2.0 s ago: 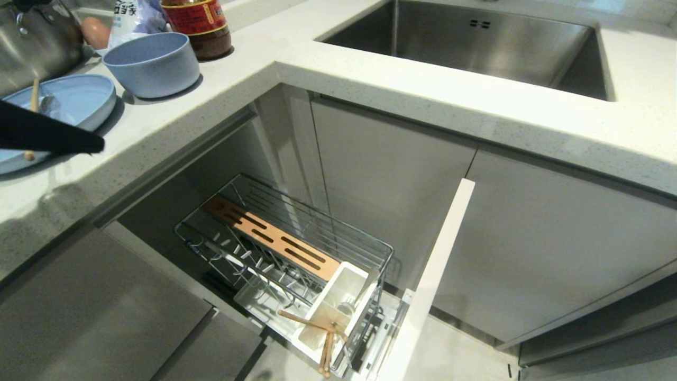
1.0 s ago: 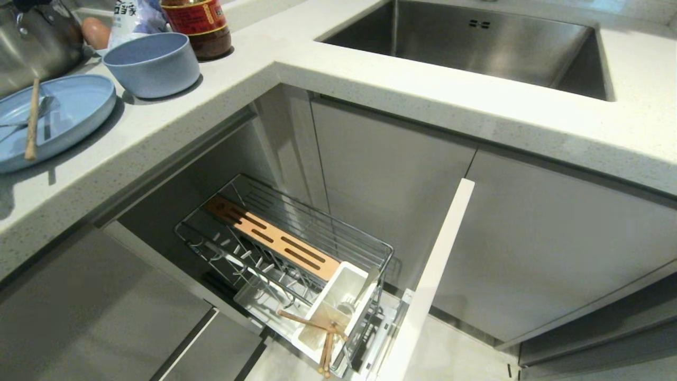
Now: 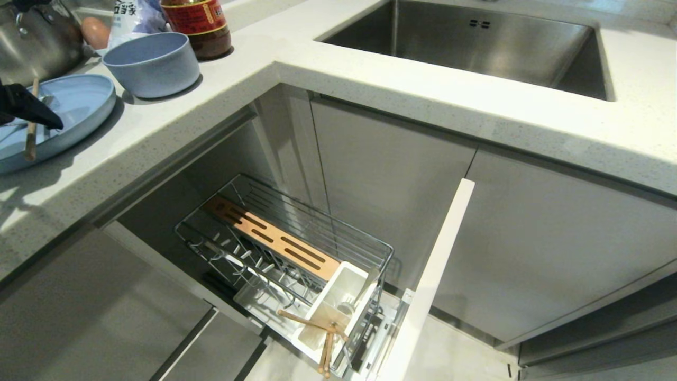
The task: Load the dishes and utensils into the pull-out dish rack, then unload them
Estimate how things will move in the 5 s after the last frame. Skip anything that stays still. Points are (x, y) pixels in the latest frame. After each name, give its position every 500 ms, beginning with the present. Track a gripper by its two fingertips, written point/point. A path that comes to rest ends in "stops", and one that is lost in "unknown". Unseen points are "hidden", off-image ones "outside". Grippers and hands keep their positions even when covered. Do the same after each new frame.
wooden chopstick: (33, 119) (32, 118) (21, 116) (5, 70) (44, 112) (88, 160) (131, 215) (173, 315) (232, 345) (259, 350) (276, 349)
robot's left gripper: outside/(62, 129) outside/(61, 134) (18, 144)/(23, 143) outside outside outside (105, 267)/(108, 266) (169, 338)/(173, 340) (200, 377)/(203, 380) (229, 376)/(232, 379) (262, 366)/(264, 369)

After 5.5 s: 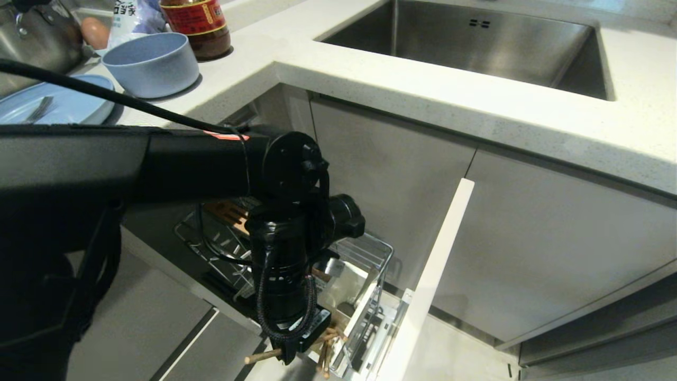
wooden chopstick: (293, 347) (299, 346) (314, 348) (324, 349) stops
robot's left gripper: (282, 360)/(285, 362) (290, 358)/(293, 360) (281, 350)/(302, 365) (269, 337)/(310, 366) (251, 318)/(299, 352) (215, 306)/(217, 307) (104, 195)/(105, 195) outside outside outside outside

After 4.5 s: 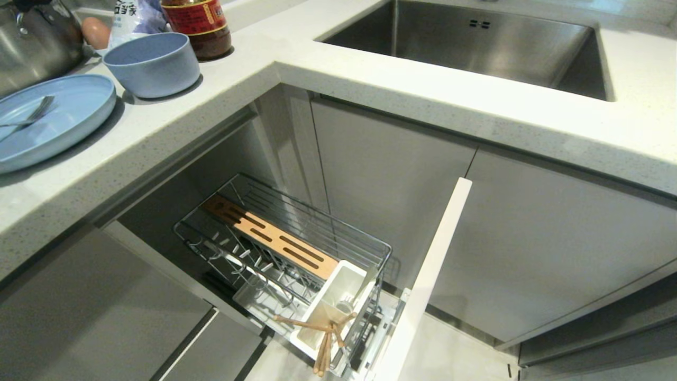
metal fork: (21, 125) (21, 125) (21, 125) (21, 125) (20, 126) (18, 127) (18, 128) (18, 129) (18, 133) (18, 128) (8, 66)
robot's left gripper: outside outside outside outside/(31, 142) outside/(38, 143) outside/(34, 148) outside/(37, 149) outside/(25, 155) (1, 158)/(3, 158) outside/(0, 149) outside

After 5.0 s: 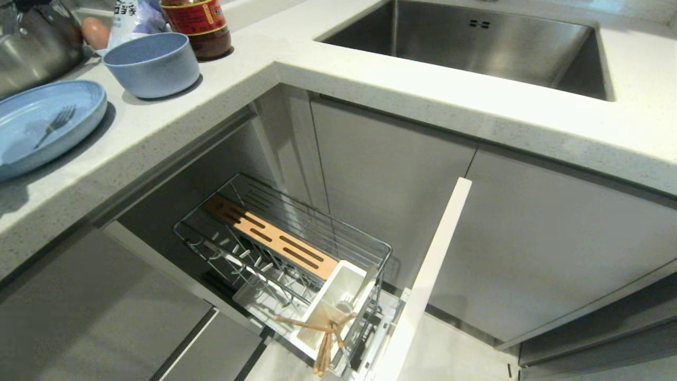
metal fork: (8, 66) (40, 63) (135, 217) (228, 275) (289, 296) (310, 297) (316, 297) (322, 297) (330, 297) (340, 296) (341, 298)
robot's left gripper: outside (74, 78)/(74, 76) (197, 215)/(198, 214) (269, 291)/(271, 291) (300, 308)/(302, 308) (324, 309)/(326, 309) (333, 305)/(334, 305) (332, 306)/(334, 306) (320, 306)/(346, 306) (308, 298)/(354, 298) (290, 269)/(335, 265)

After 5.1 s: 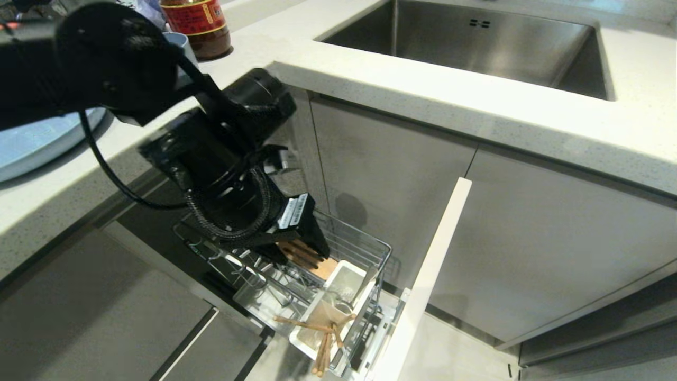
blue bowl: (152, 66) (152, 66) (152, 66) (152, 66) (152, 66) (152, 66) (151, 66) (145, 69) (137, 69) (114, 43) (64, 2)
robot's left gripper: (286, 263)/(327, 260) (240, 206)/(241, 206) (122, 86)/(123, 86) outside (105, 8)/(162, 13) (127, 38)/(198, 47) (147, 55)/(217, 63) (157, 61)/(216, 69) (186, 65)/(188, 65) (175, 60)/(178, 61) outside

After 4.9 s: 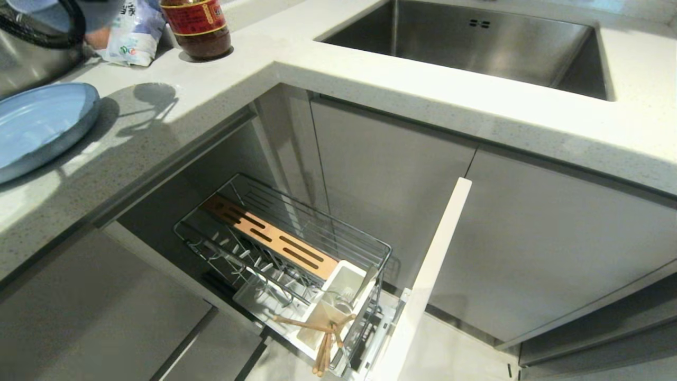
blue bowl: (66, 2) (55, 3) (44, 4) (146, 94) (261, 165) (295, 202) (308, 208) (313, 214) (316, 217) stops
robot's left gripper: outside outside outside (148, 14)/(147, 9) (257, 114)/(257, 111) (294, 168)/(294, 166) (305, 183)/(305, 181) (310, 186)/(310, 185) (313, 192)/(313, 191) (315, 197)/(316, 196) (314, 200)/(315, 198)

